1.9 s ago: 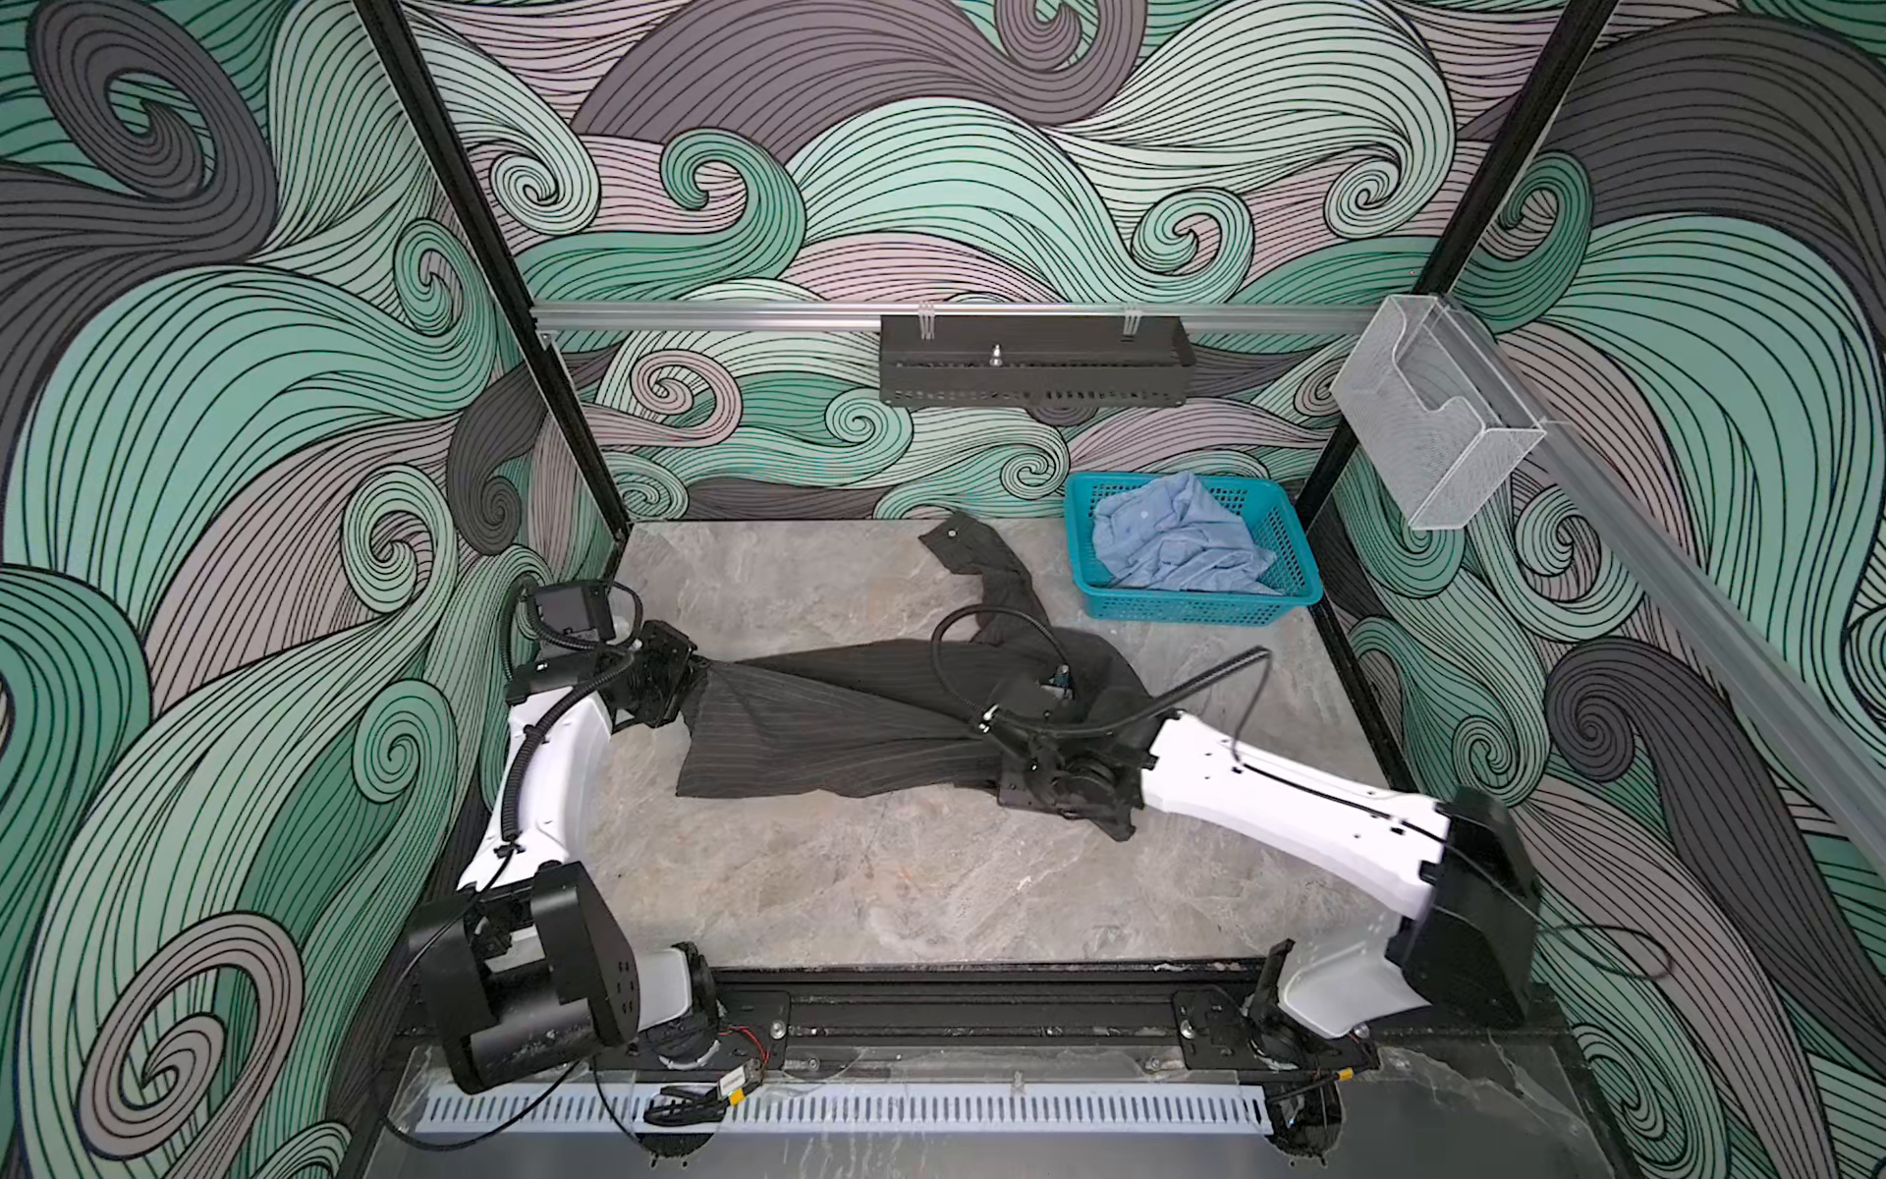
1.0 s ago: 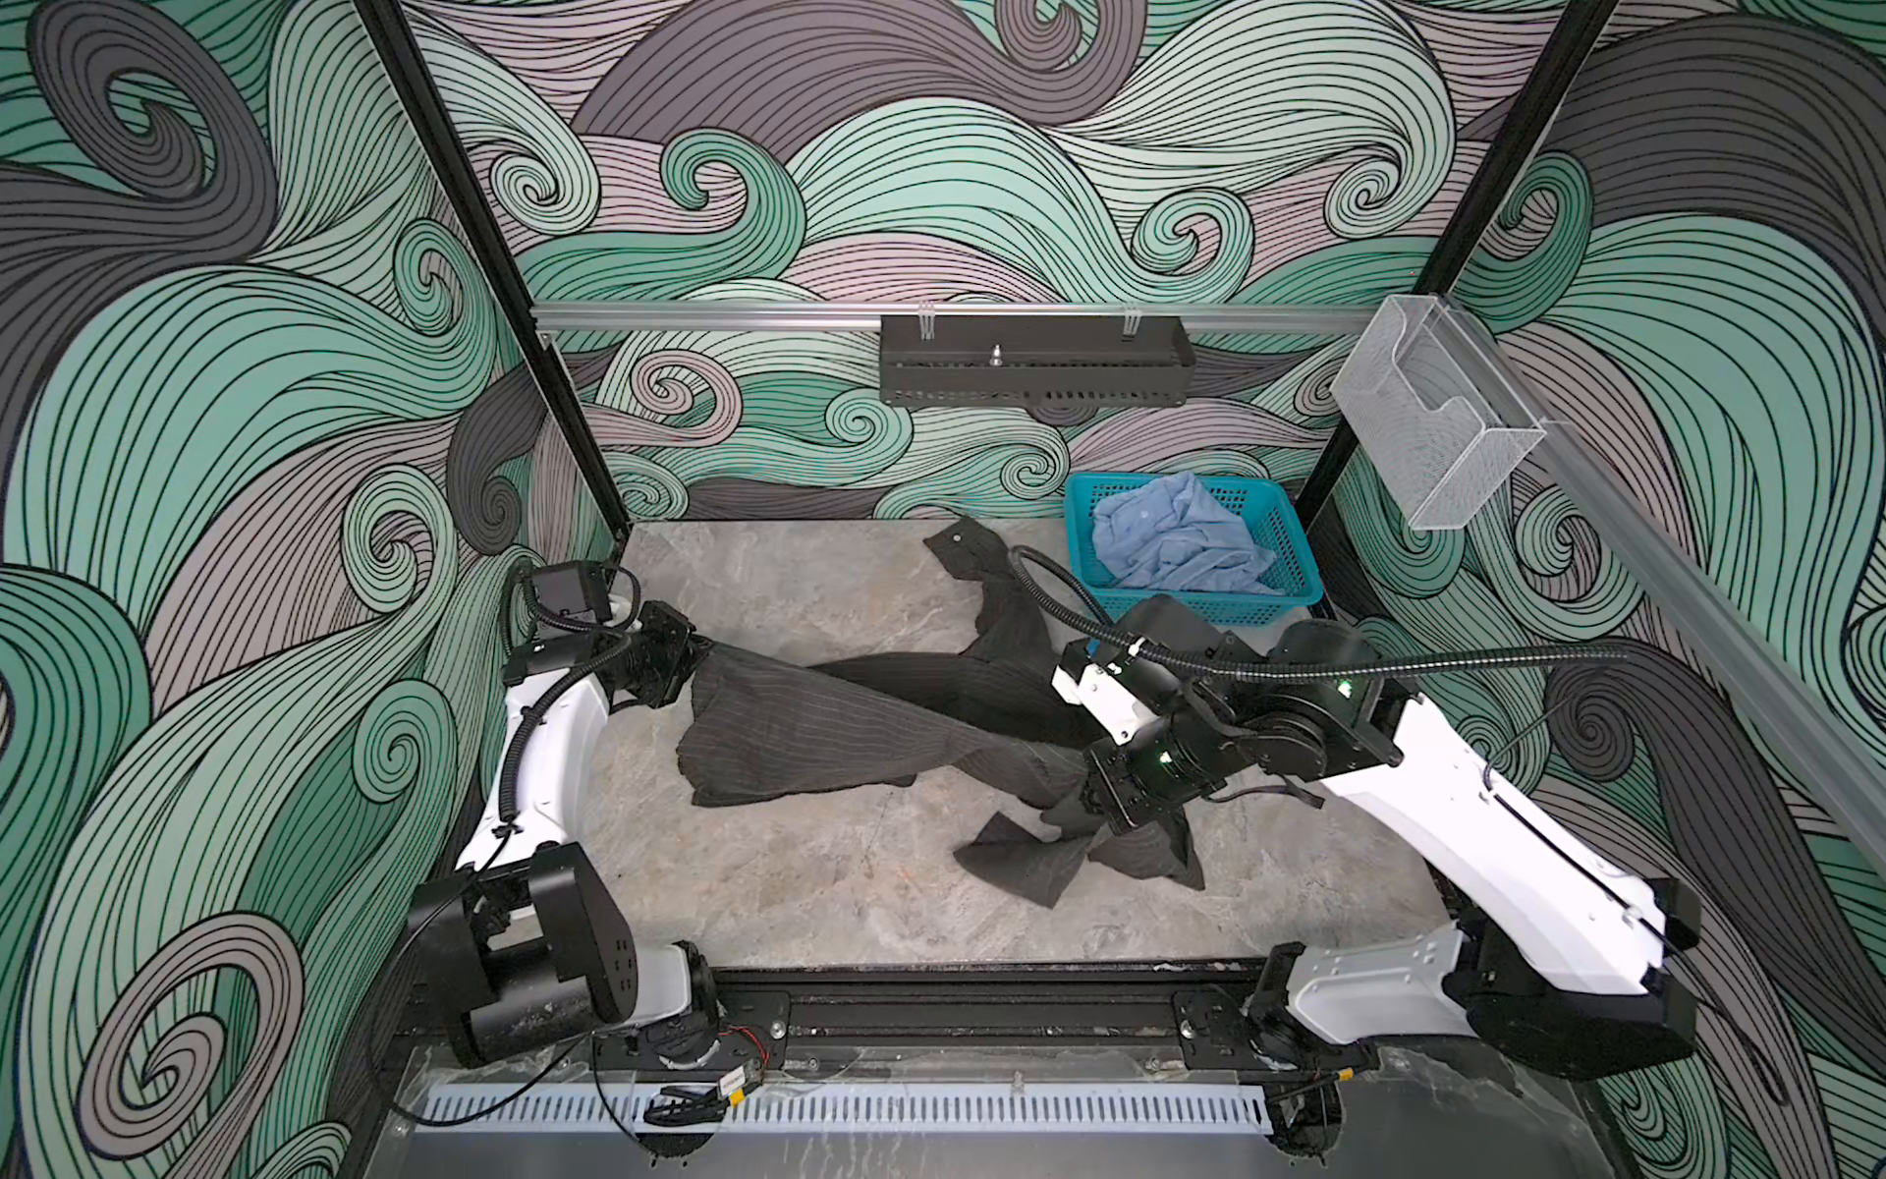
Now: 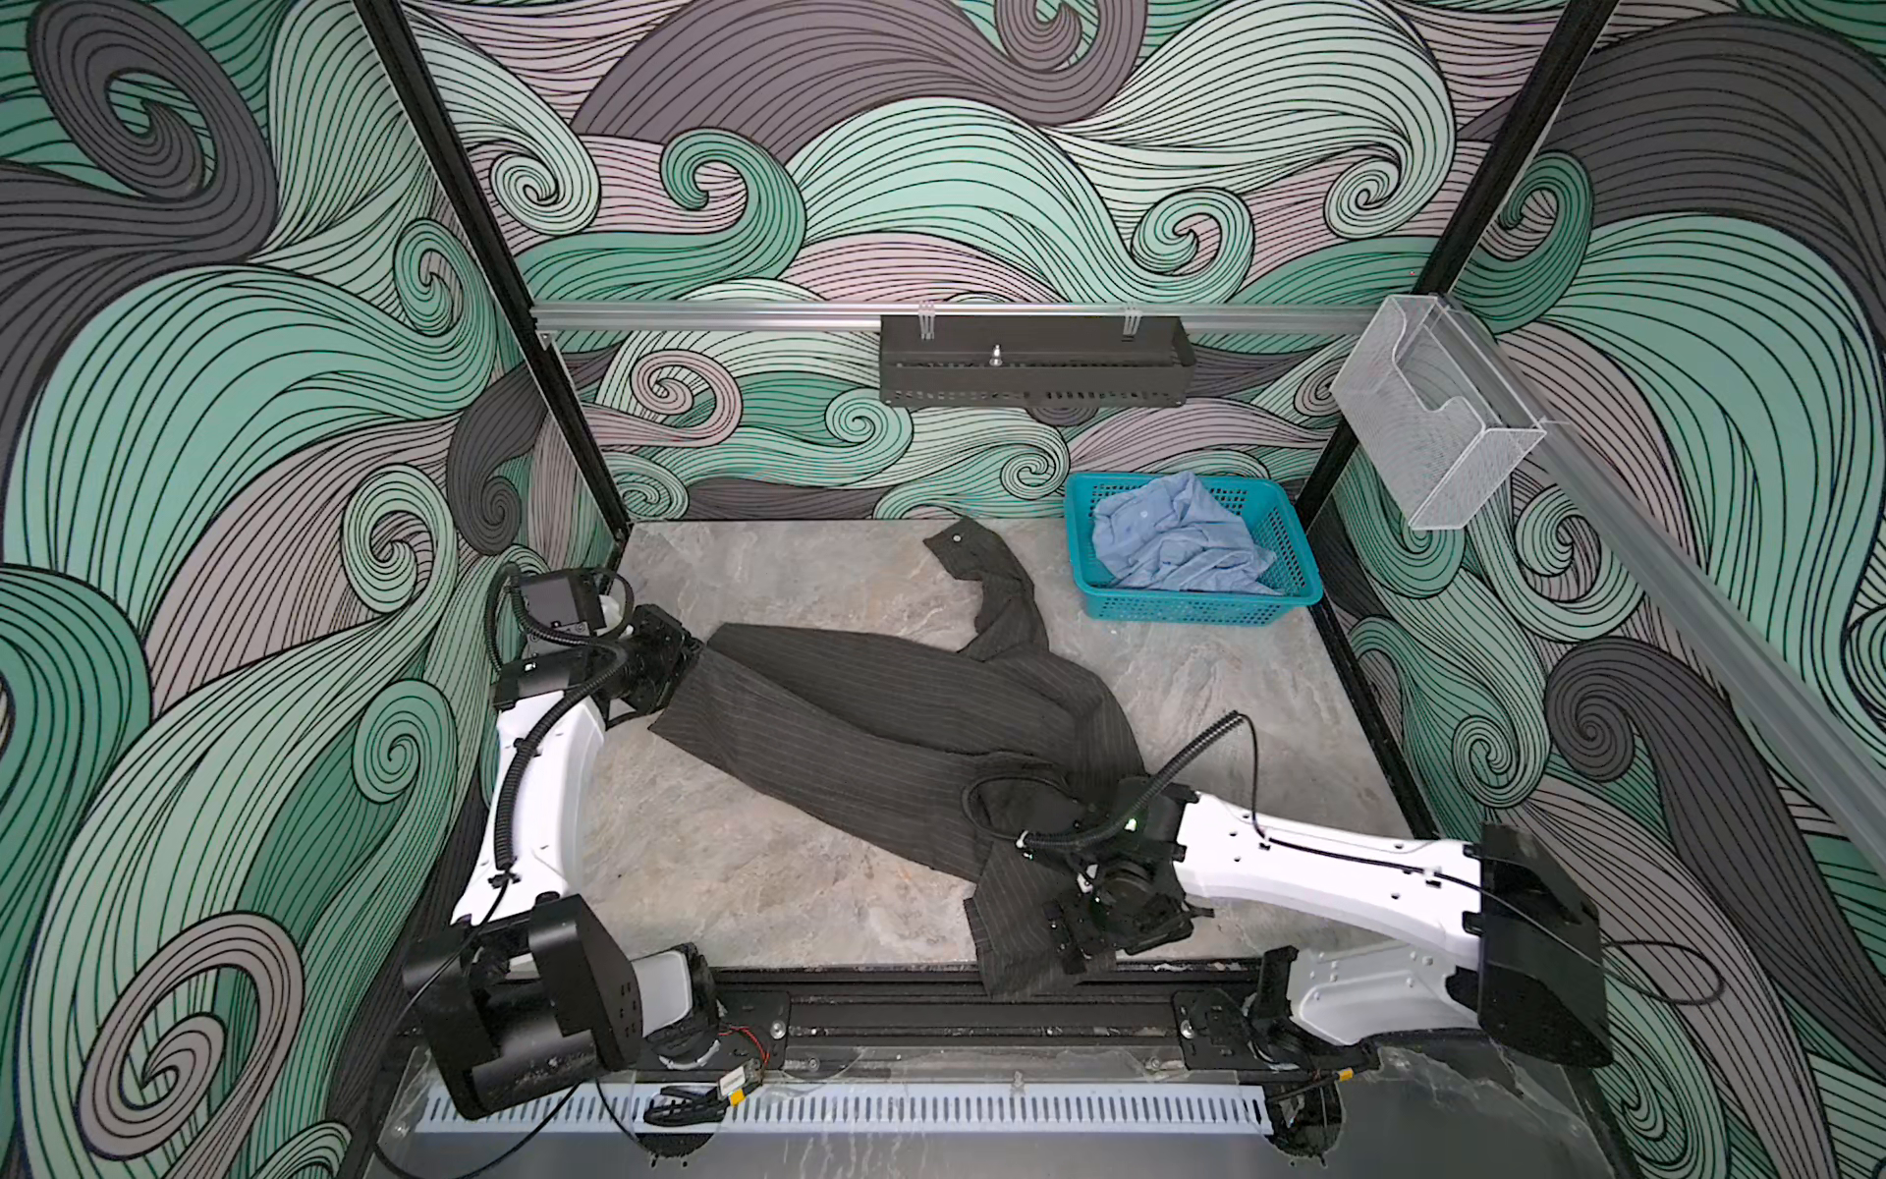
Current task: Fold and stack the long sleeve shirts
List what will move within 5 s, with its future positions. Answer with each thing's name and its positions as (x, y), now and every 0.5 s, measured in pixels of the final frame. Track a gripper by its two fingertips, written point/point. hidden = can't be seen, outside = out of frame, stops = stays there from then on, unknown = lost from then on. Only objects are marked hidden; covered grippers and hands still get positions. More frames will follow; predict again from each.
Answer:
dark pinstriped shirt: (958, 752) (959, 757) (959, 772) (953, 782) (949, 779) (946, 787) (941, 794) (932, 795) (922, 787) (920, 768) (916, 762)
robot's left gripper: (699, 645)/(699, 644) (699, 650)/(699, 649) (695, 659)/(695, 658) (692, 671)/(692, 670) (690, 682)/(690, 681) (692, 717)/(692, 717) (670, 812)/(704, 746) (713, 737)/(750, 693) (745, 740)/(778, 717) (750, 712)/(779, 685) (747, 727)/(778, 694)
robot's right gripper: (1070, 962)/(1143, 938) (1035, 952)/(1037, 951) (979, 1174)/(989, 1138) (1016, 885)/(1074, 861) (911, 983)/(952, 953) (929, 1176)/(949, 1126) (1025, 906)/(1076, 879) (1106, 812)/(1148, 826) (1087, 778)/(1119, 792) (1081, 703)/(1110, 716) (1085, 679)/(1123, 692)

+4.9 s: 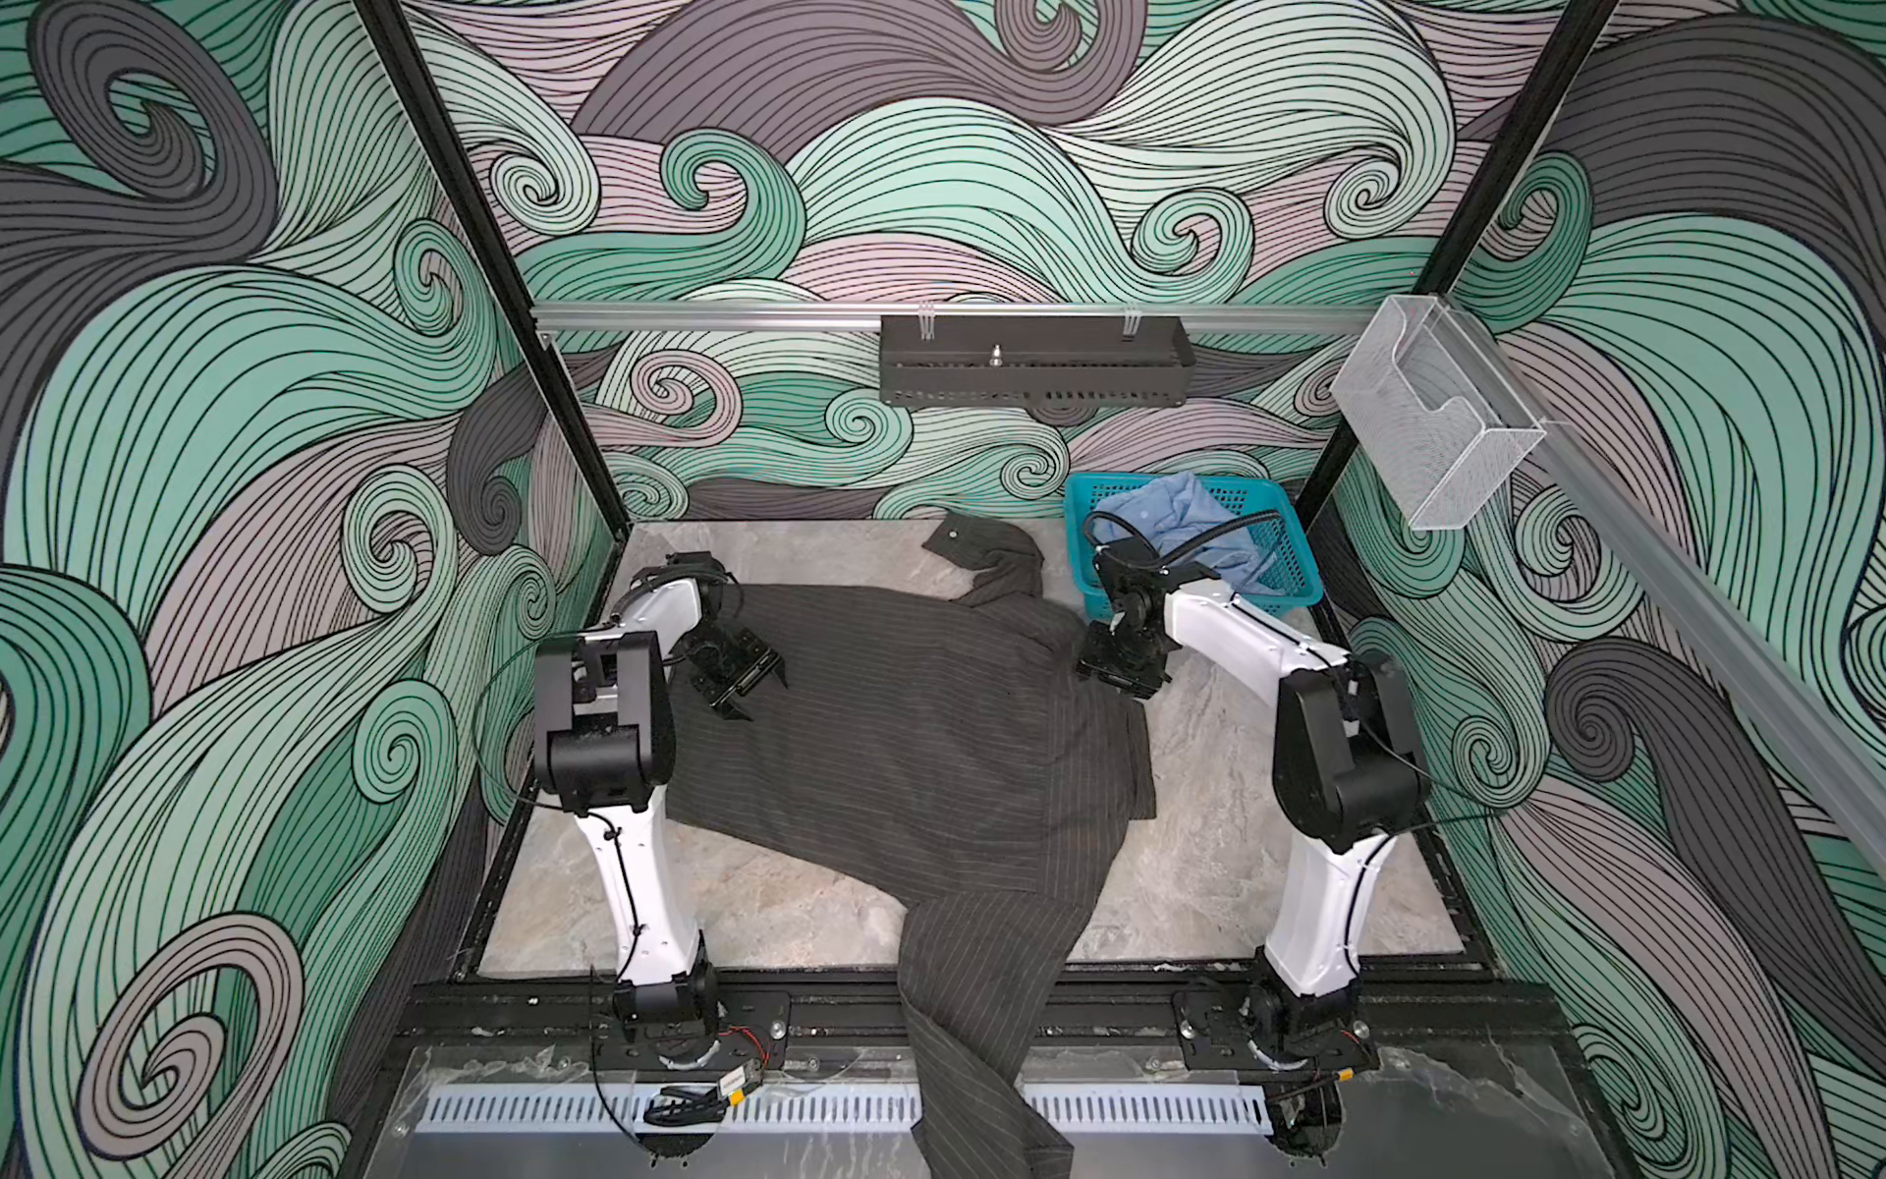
dark pinstriped shirt: (916, 760) (916, 772) (919, 790) (941, 787) (963, 784) (984, 781) (991, 785) (1021, 800) stops
robot's left gripper: (753, 717)/(784, 686) (745, 805)/(772, 764) (716, 788)/(749, 739) (677, 671)/(715, 629) (716, 652)/(753, 622) (747, 633)/(771, 619) (790, 622)/(790, 622) (856, 831)/(857, 831) (813, 808)/(863, 798) (834, 823)/(871, 803) (850, 821)/(874, 809)
robot's right gripper: (1083, 677)/(1120, 690) (1080, 732)/(1118, 744) (1086, 760)/(1124, 770) (1146, 760)/(1186, 769) (1102, 698)/(1159, 707) (1097, 706)/(1151, 716) (1101, 702)/(1156, 712) stops

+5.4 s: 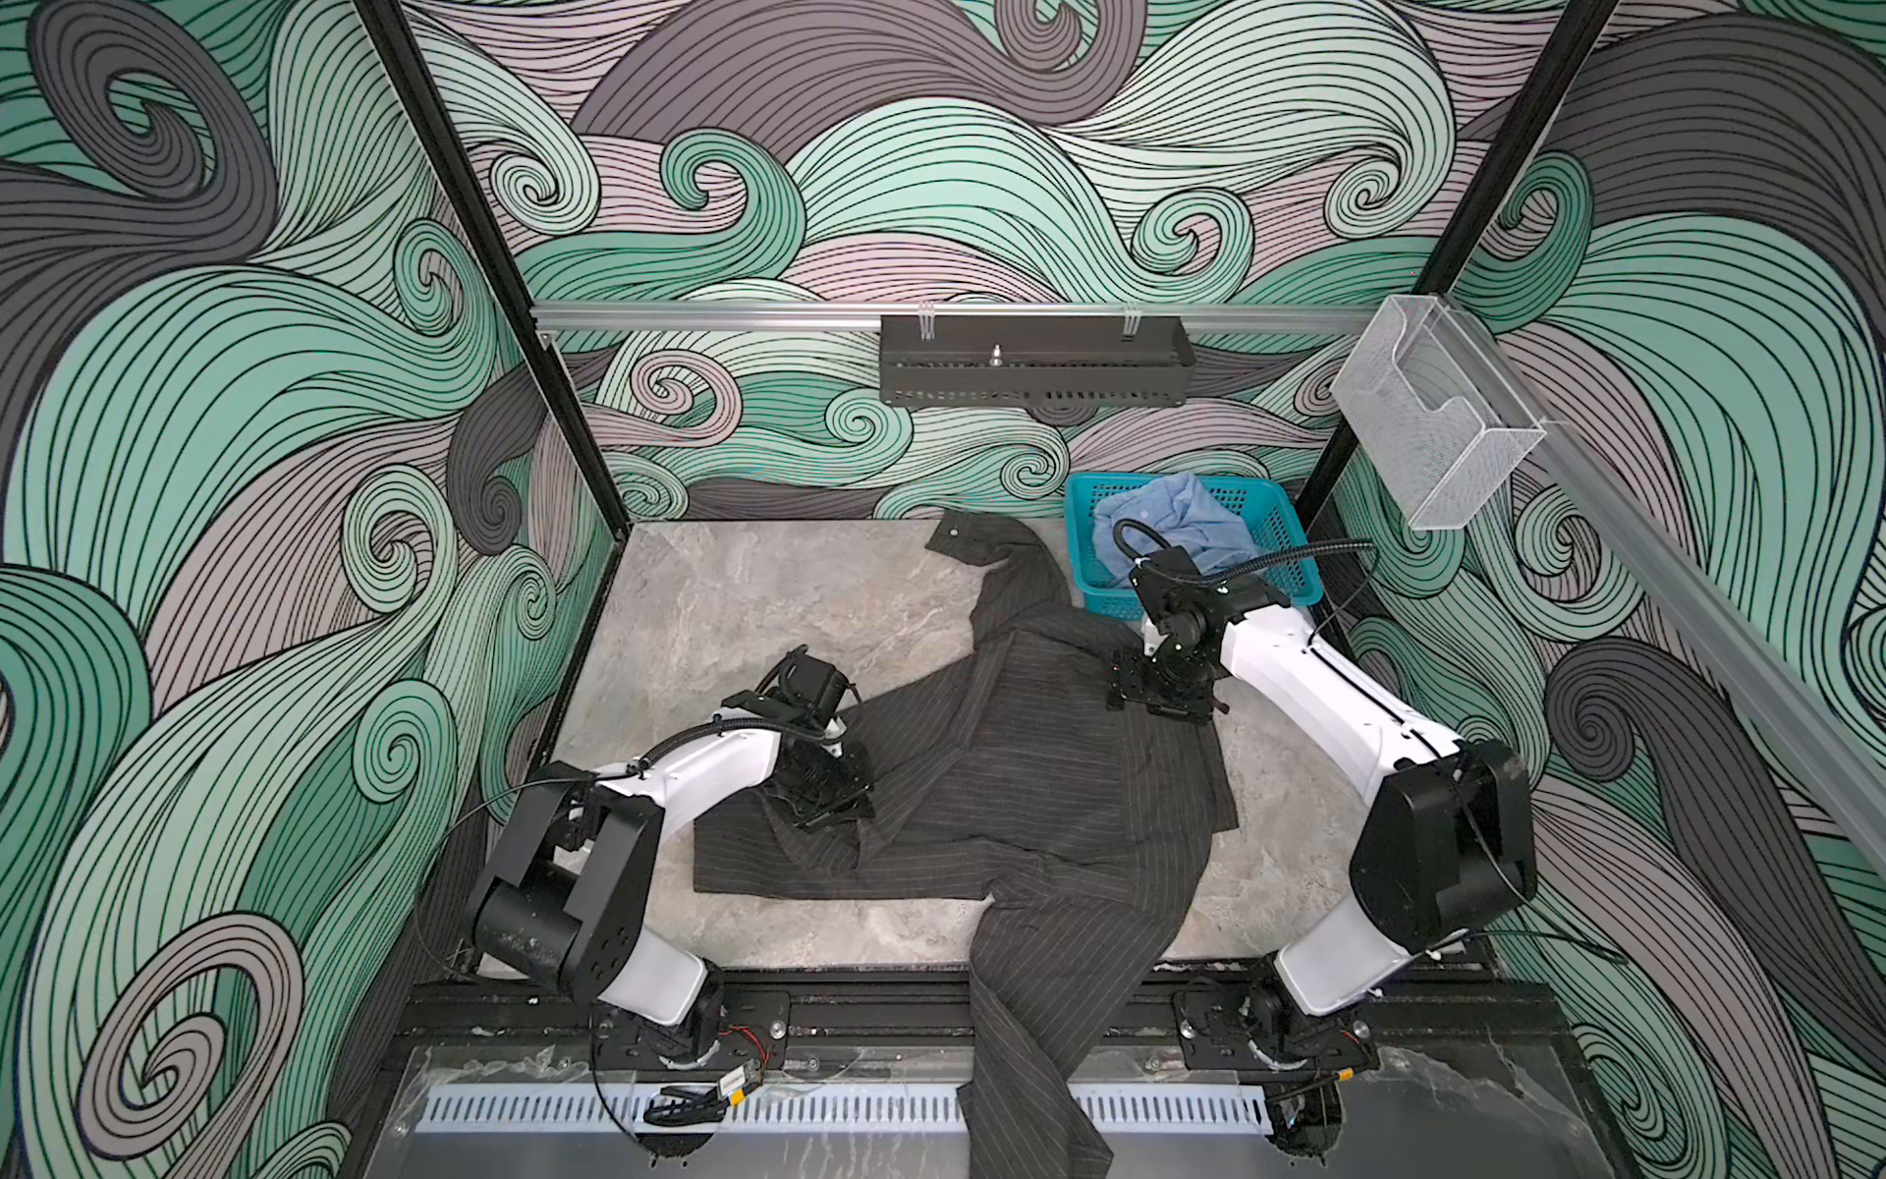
dark pinstriped shirt: (1031, 805) (996, 790) (954, 774) (944, 771) (939, 767) (975, 752) (1005, 732) (1006, 716) stops
robot's left gripper: (872, 814)/(873, 814) (808, 616)/(809, 616) (727, 591)/(727, 591) (691, 600)/(734, 593) (744, 730)/(776, 710) (768, 728)/(796, 707) (781, 710)/(807, 689) (769, 687)/(797, 662) (730, 740)/(780, 683) (744, 860)/(785, 797) (761, 819)/(771, 801)
robot's right gripper: (1111, 706)/(1166, 717) (1096, 724)/(1148, 735) (1092, 754)/(1143, 760) (1087, 747)/(1135, 754) (1093, 734)/(1106, 738) (1128, 723)/(1144, 731) (1153, 706)/(1170, 714) (1132, 675)/(1160, 686) (1145, 655)/(1205, 671) (1123, 809)/(1189, 811) (1098, 952)/(1170, 933)

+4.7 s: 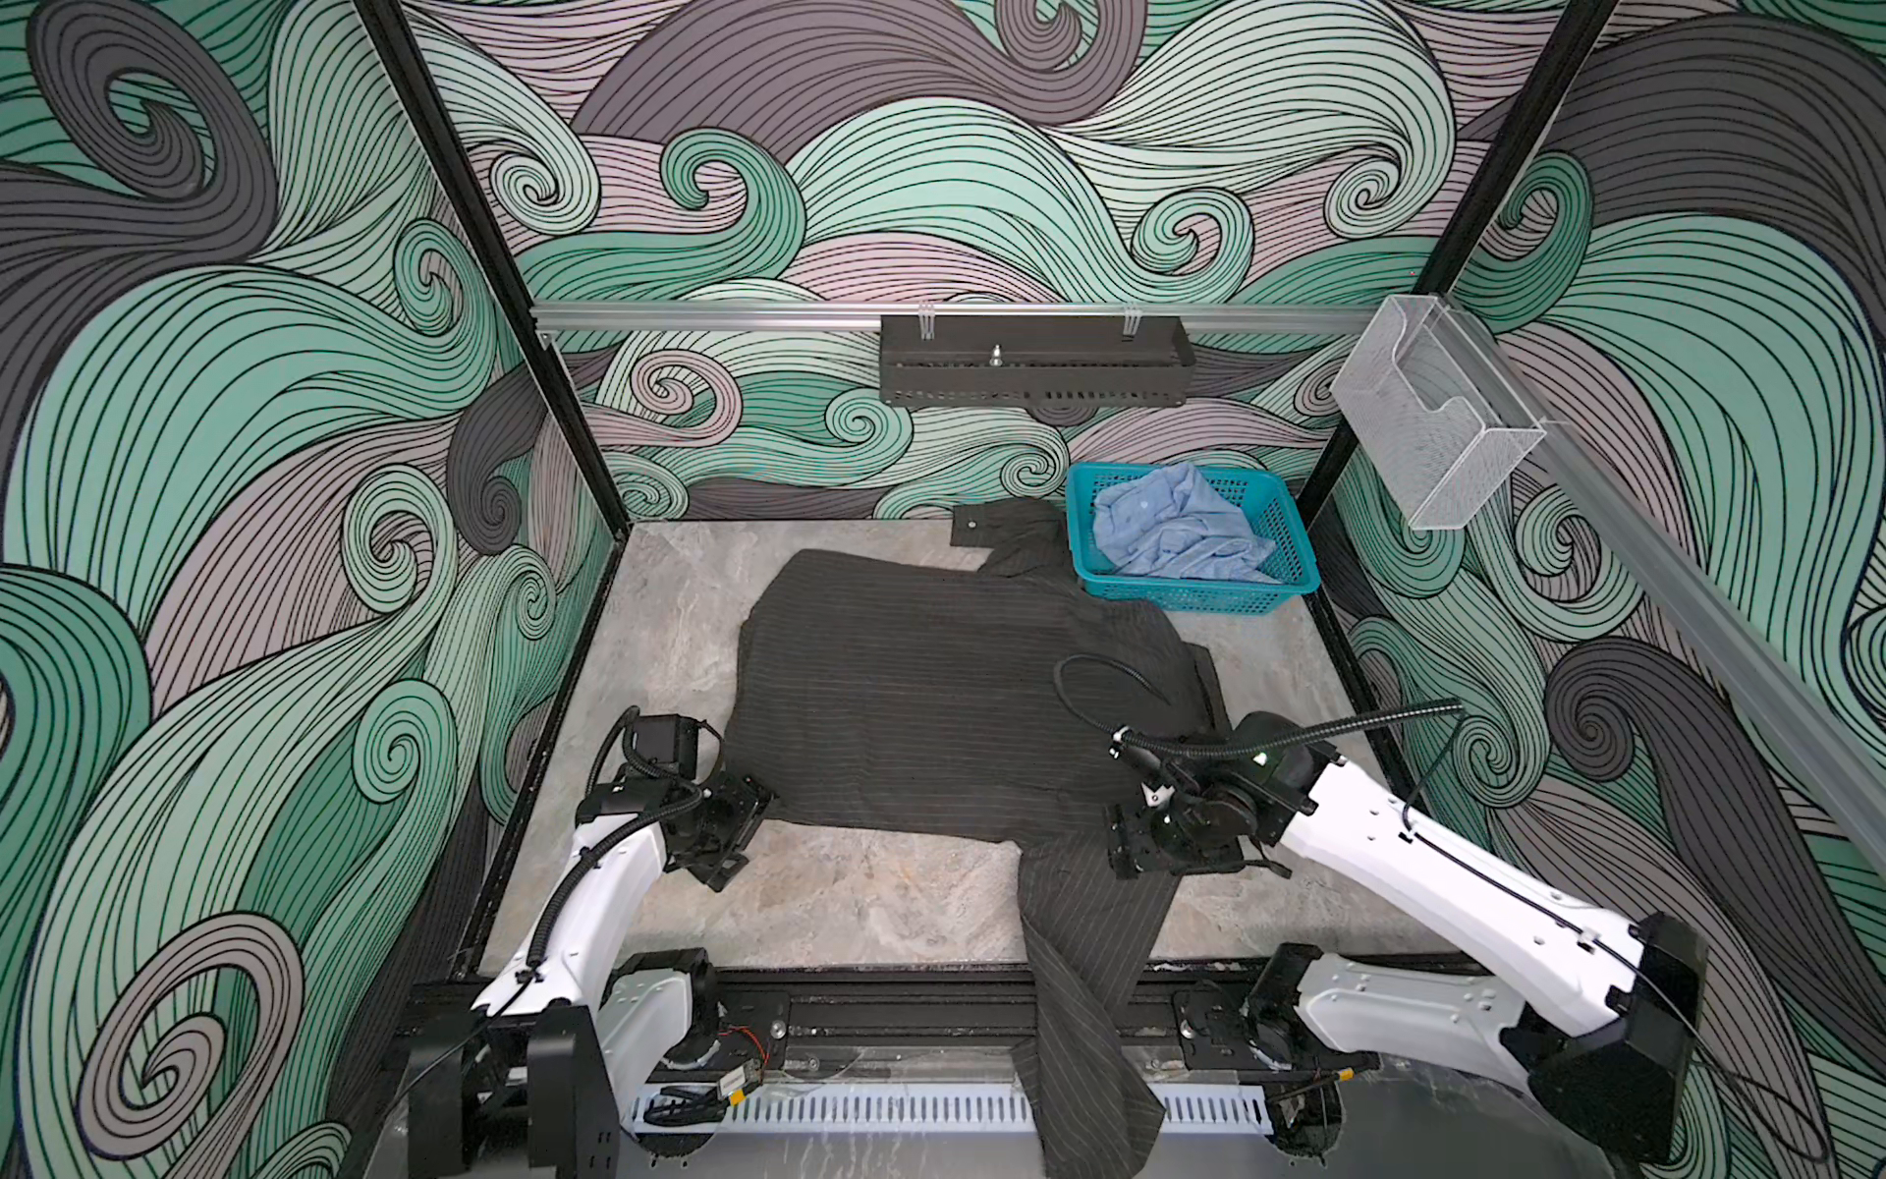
dark pinstriped shirt: (1005, 713) (999, 713) (998, 703) (992, 688) (978, 677) stops
robot's left gripper: (749, 857)/(781, 804) (766, 808)/(766, 807) (760, 807)/(760, 806) (756, 764)/(756, 764) (759, 719)/(760, 718) (764, 708)/(764, 707) (767, 693)/(767, 692) (764, 689)/(764, 689) (752, 752)/(752, 752) (756, 724)/(756, 724) (761, 704)/(761, 703)
robot's right gripper: (1113, 861)/(1180, 857) (1088, 1001)/(1160, 973) (1107, 1028)/(1108, 1028) (1106, 918)/(1108, 917) (1087, 756)/(1088, 755) (1081, 678)/(1081, 676) (1047, 630)/(1047, 629) (1055, 622)/(1055, 621) (1081, 714)/(1081, 712) (1094, 653)/(1094, 651) (1065, 612)/(1065, 611)

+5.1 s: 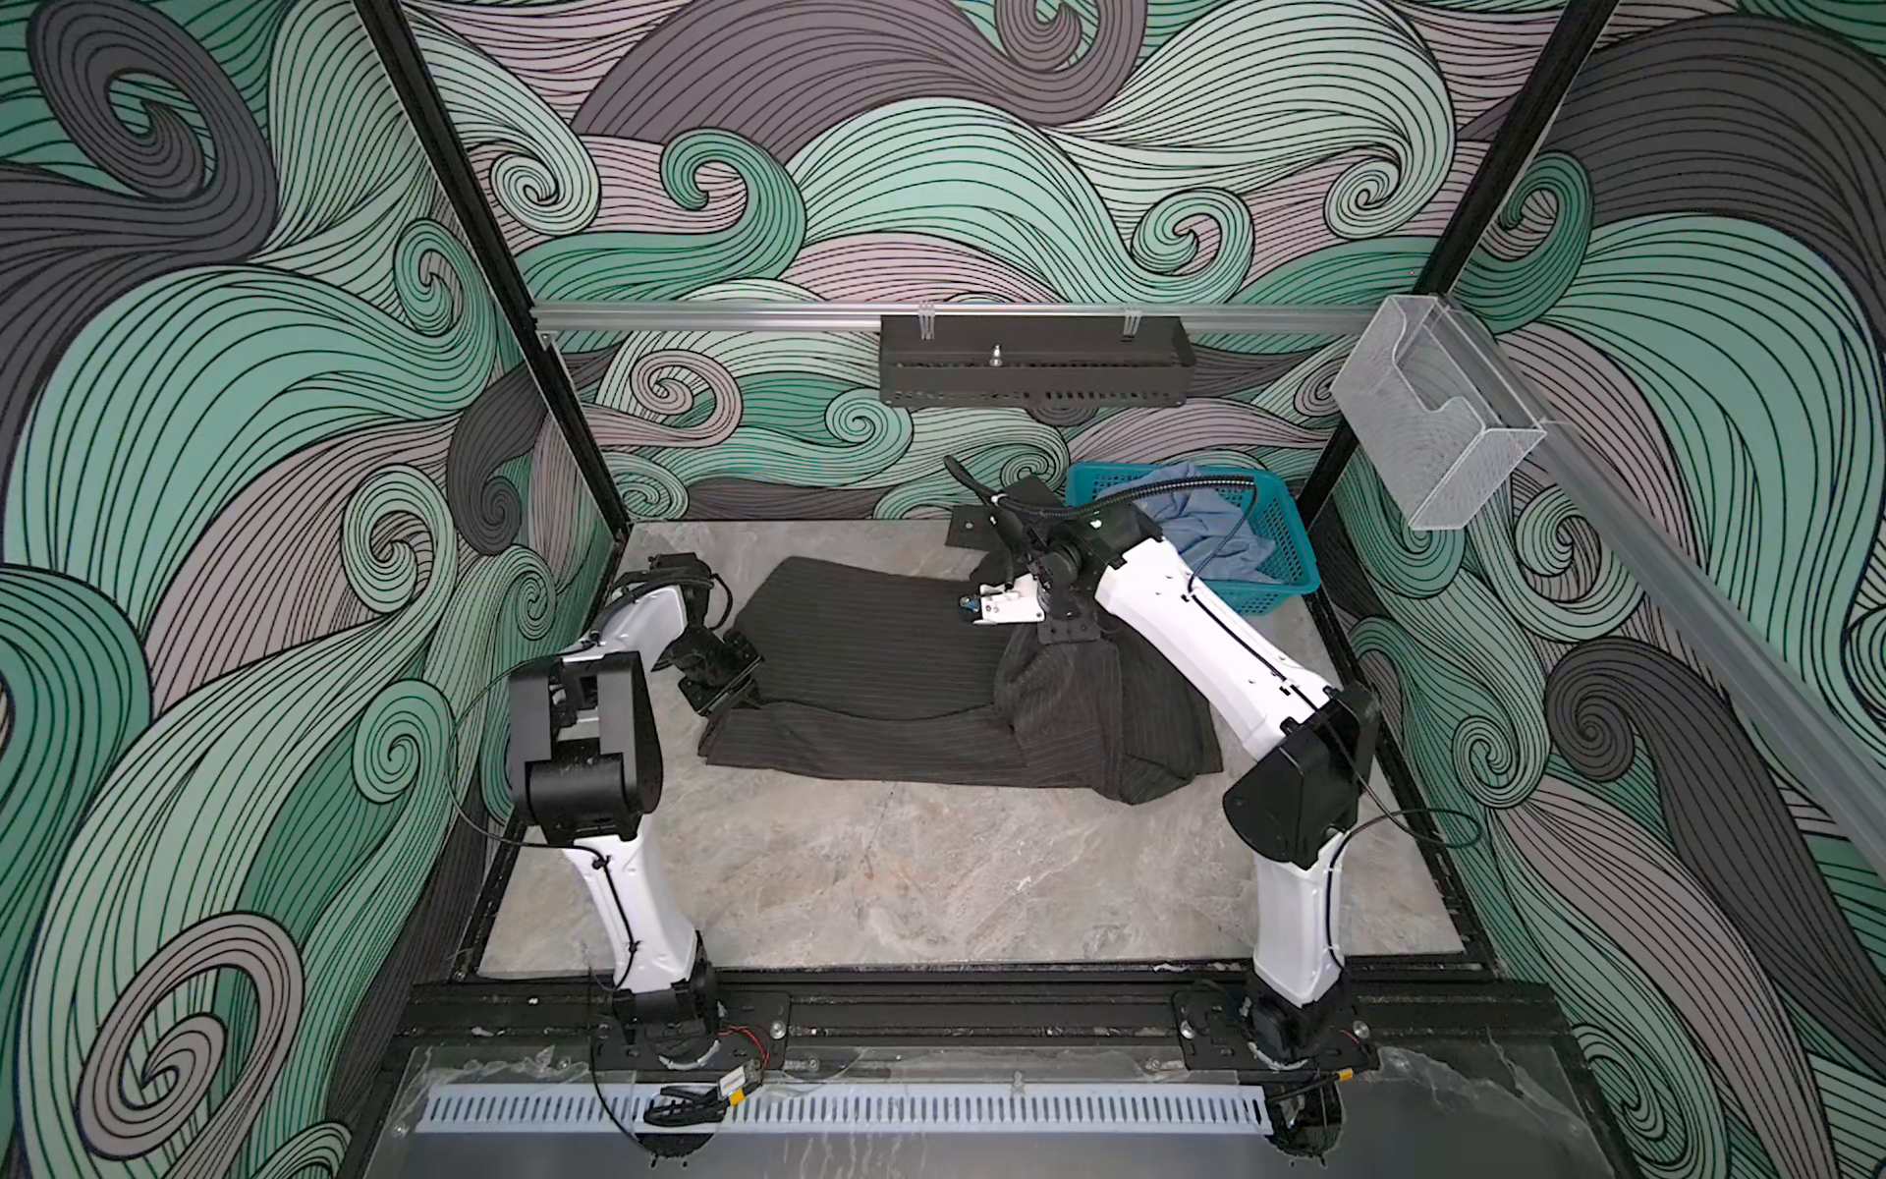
robot's left gripper: (761, 706)/(761, 705) (745, 712)/(772, 688) (748, 738)/(773, 715) (760, 765)/(778, 749) (764, 772)/(778, 758) (761, 755)/(769, 749) (761, 756)/(768, 751) (761, 756)/(766, 752) (760, 756)/(766, 752) (754, 755)/(770, 743) (744, 708)/(774, 686)
robot's right gripper: (1062, 613)/(1062, 612) (1052, 643)/(1053, 588) (1076, 639)/(1127, 621) (1088, 752)/(1135, 761) (1097, 745)/(1121, 752) (1130, 701)/(1133, 701) (1102, 724)/(1126, 734) (1114, 729)/(1115, 729) (1145, 685)/(1155, 685) (1138, 718)/(1178, 725) (1125, 752)/(1163, 764)

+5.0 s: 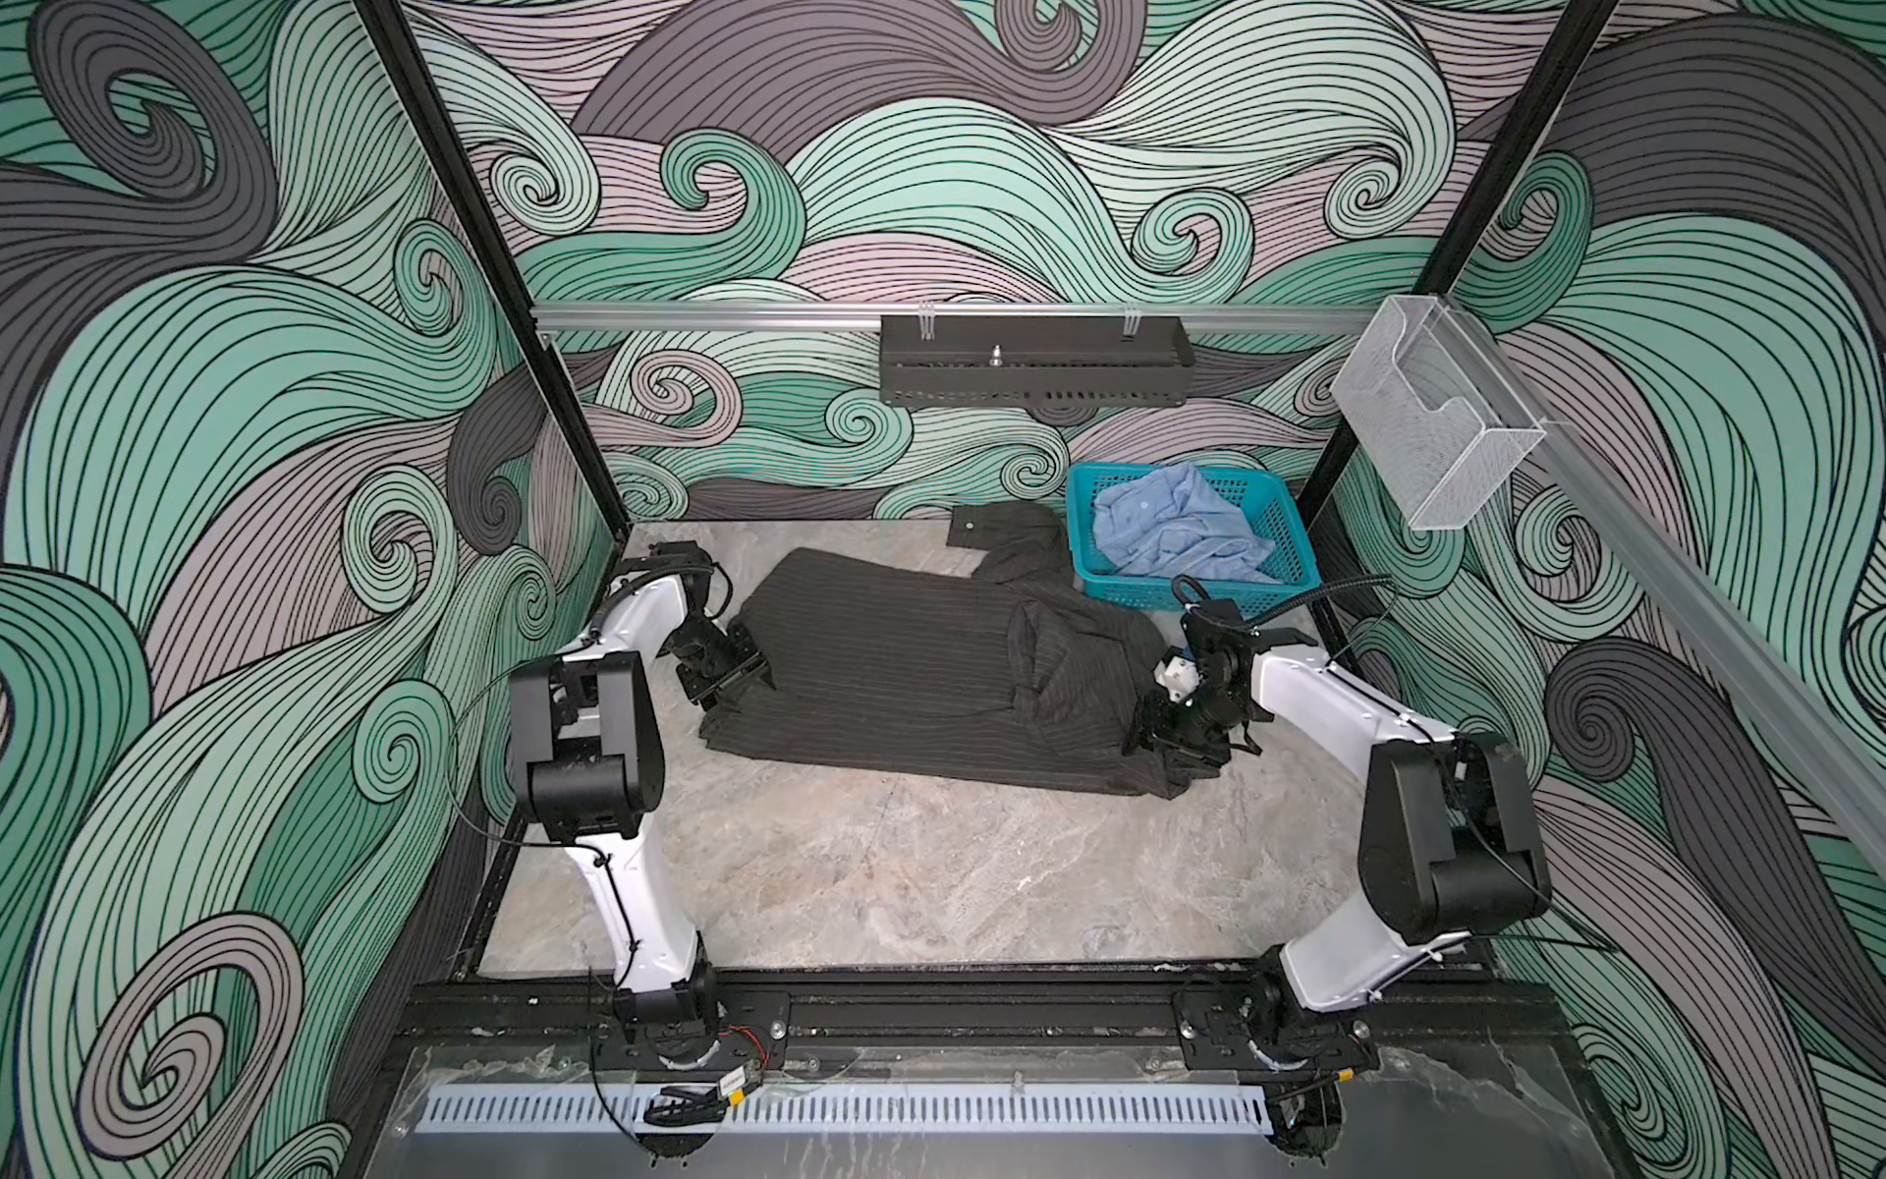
dark pinstriped shirt: (970, 666) (970, 666) (964, 669) (961, 704) stops
robot's left gripper: (744, 708)/(774, 686) (756, 734)/(758, 733) (742, 744)/(742, 743) (727, 798)/(758, 774) (899, 744)/(943, 720) (1053, 768)/(1086, 740) (1071, 781)/(1104, 750) (1071, 795)/(1109, 761) (1090, 779)/(1102, 768) (1035, 738)/(1036, 738) (895, 814)/(895, 814)
robot's right gripper: (1125, 752)/(1163, 764) (1151, 739)/(1152, 739) (1149, 761)/(1171, 767) (1157, 797)/(1181, 806) (1161, 730)/(1195, 744) (1191, 699)/(1222, 718) (1210, 682)/(1239, 703) (1208, 683)/(1235, 704) (1208, 684)/(1234, 703) (1204, 685)/(1229, 703) (1180, 696)/(1205, 712)

